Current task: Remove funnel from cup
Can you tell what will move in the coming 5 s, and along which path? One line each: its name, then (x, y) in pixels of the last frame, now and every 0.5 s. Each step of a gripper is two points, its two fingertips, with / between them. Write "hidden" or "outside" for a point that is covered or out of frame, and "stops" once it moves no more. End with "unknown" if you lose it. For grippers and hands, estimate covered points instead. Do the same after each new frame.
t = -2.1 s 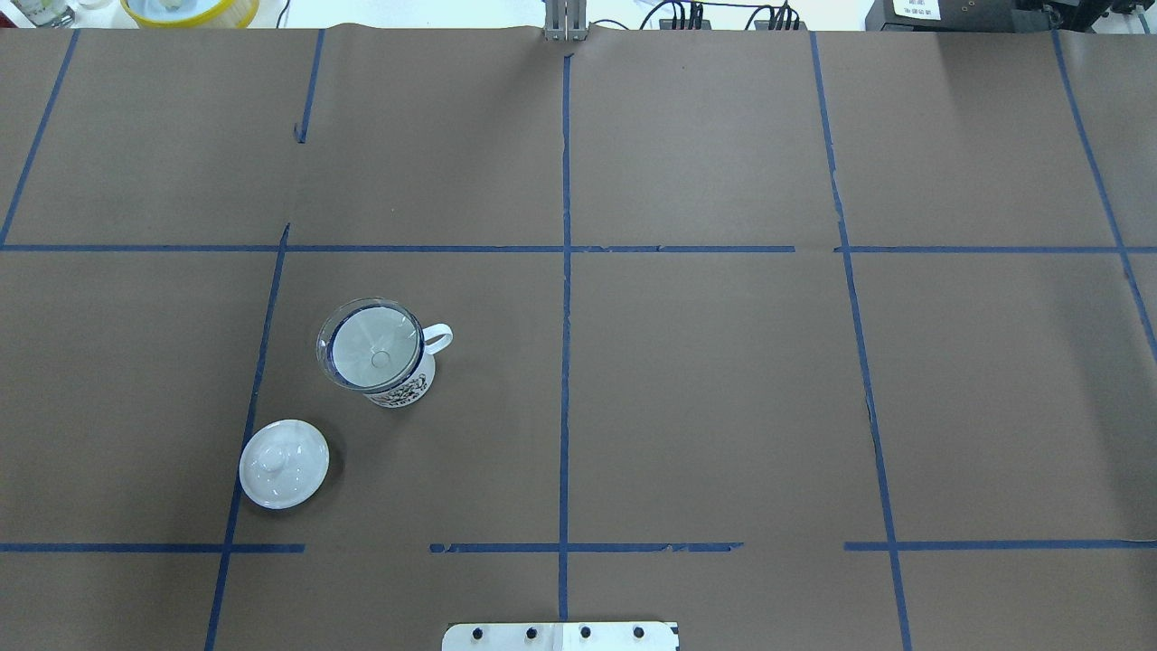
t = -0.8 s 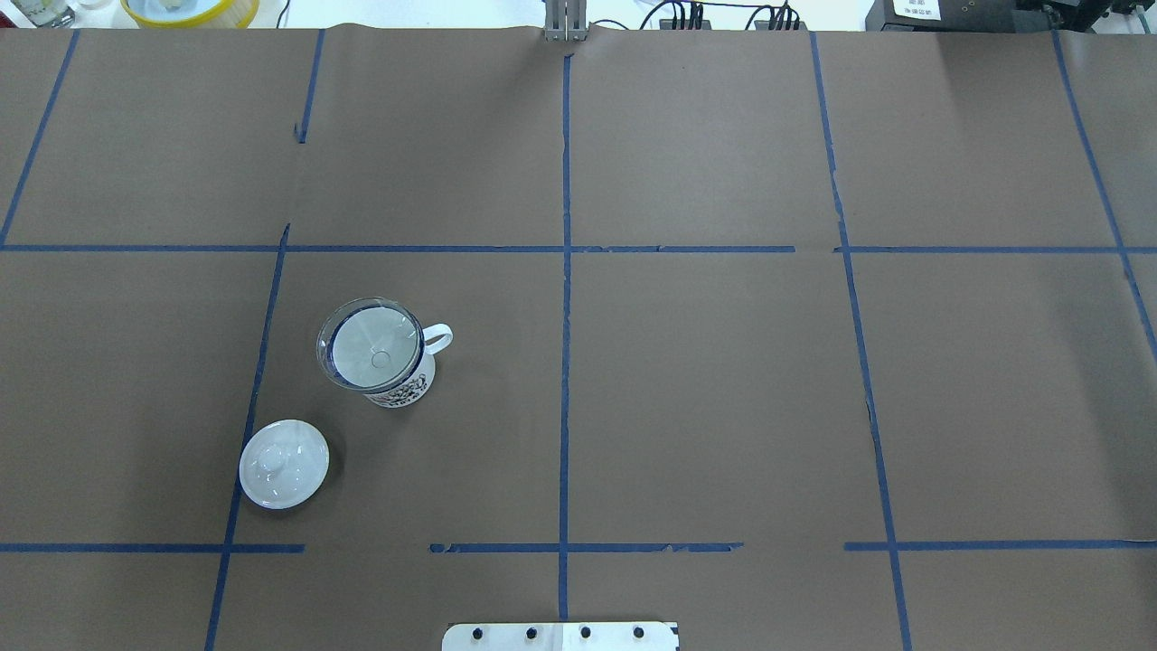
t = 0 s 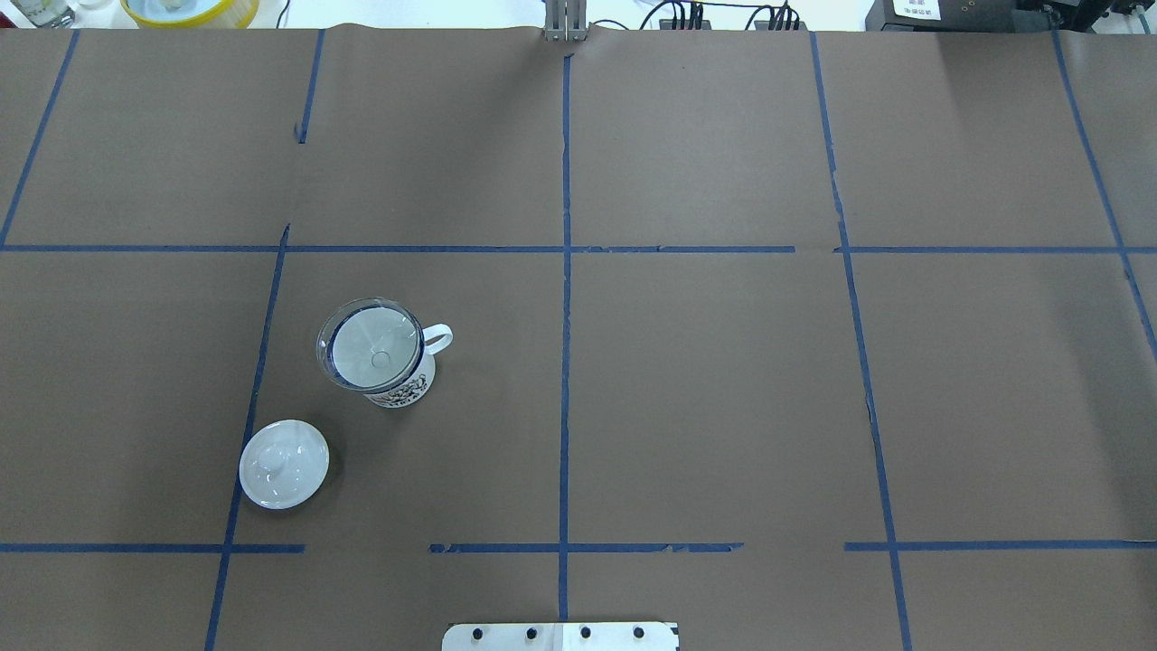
clear glass funnel: (372, 347) (372, 347) (372, 347) (372, 347) (372, 347) (372, 344) (354, 320) (337, 220) (336, 178) (340, 159) (344, 139)
robot's left gripper: outside/(33, 147) (215, 192)/(294, 176) (340, 274)/(416, 259) (371, 327)/(445, 317) (394, 339)/(452, 332) (424, 337)/(427, 337) (404, 313)/(408, 313) (372, 195)/(375, 193) (380, 75)/(382, 72) (342, 52)/(343, 49) (347, 87)/(347, 84)

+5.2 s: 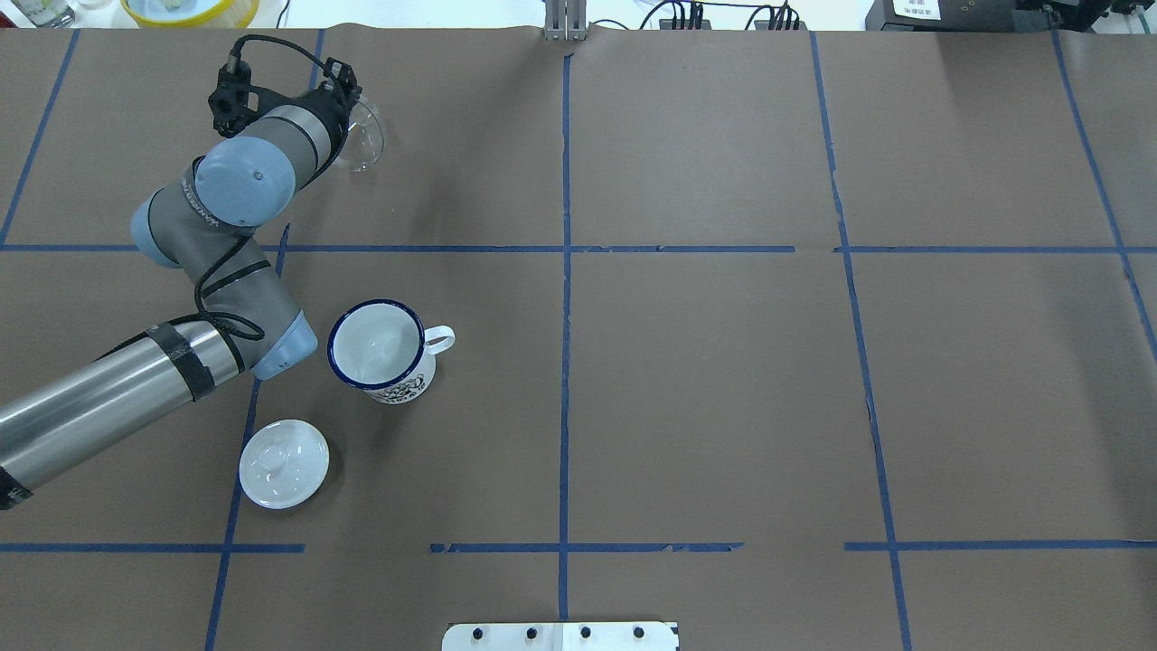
robot's left gripper: (351, 96)/(352, 90) (354, 118)/(364, 85) (337, 144)/(373, 97) (312, 177)/(376, 146) (234, 263)/(317, 243) (210, 407)/(292, 397) (223, 463)/(297, 454) (228, 466)/(299, 457) (247, 464)/(302, 458) (252, 464)/(302, 458) (264, 460)/(292, 456)

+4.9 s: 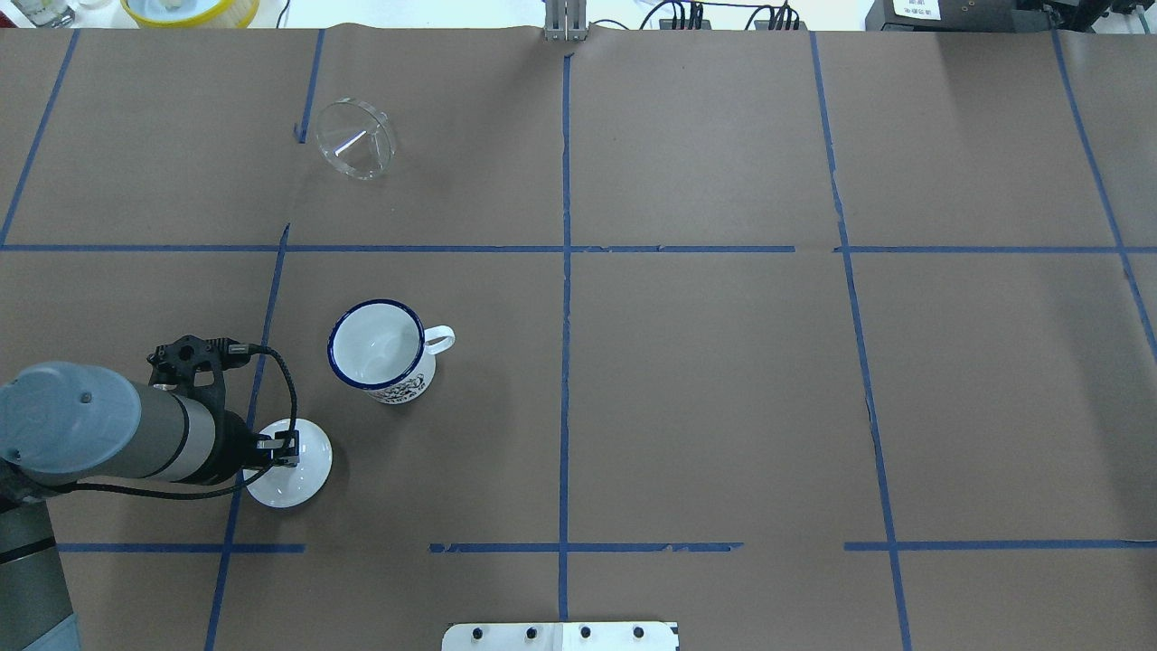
white round lid: (287, 463) (268, 450) (270, 407) (318, 360) (374, 316) (374, 319) (372, 328) (372, 331) stops
robot's left gripper: (264, 461)/(292, 458) (237, 449)/(266, 445) (210, 415)/(245, 408) (335, 344)/(368, 337) (354, 315)/(385, 309) (353, 320)/(383, 314) (352, 325)/(381, 320) stops

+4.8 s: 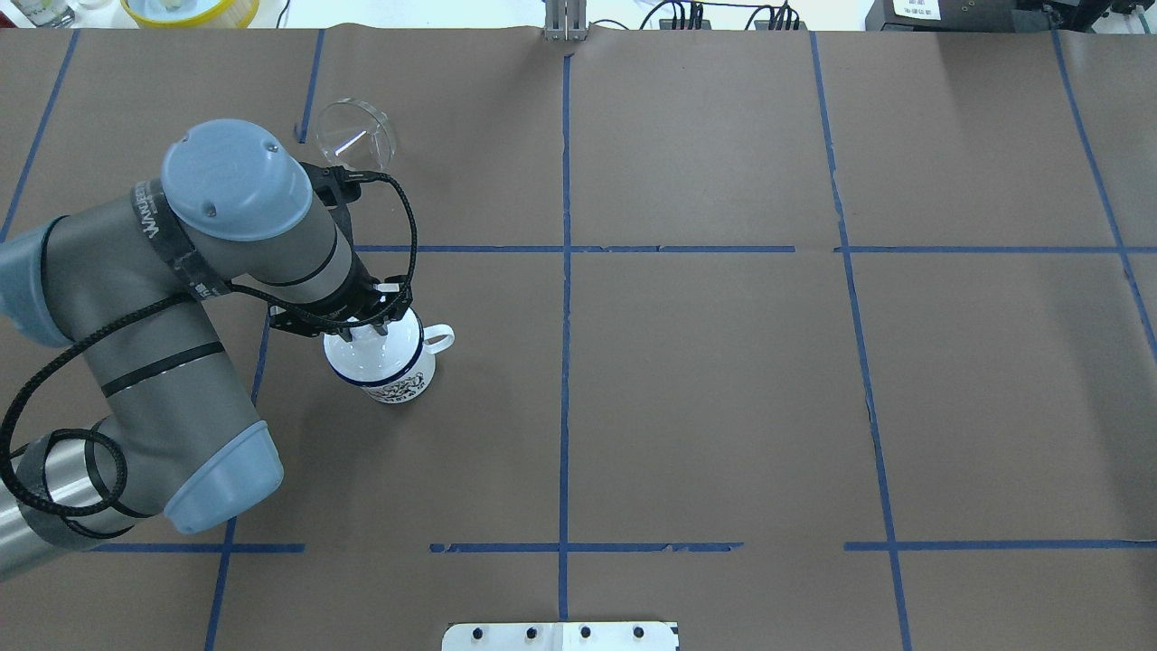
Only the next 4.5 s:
robot's left gripper: (352, 334)/(382, 328) (354, 333)/(384, 328) (353, 334)/(384, 328) (330, 331)/(402, 319) (228, 270)/(312, 267) outside/(73, 203) outside outside outside outside

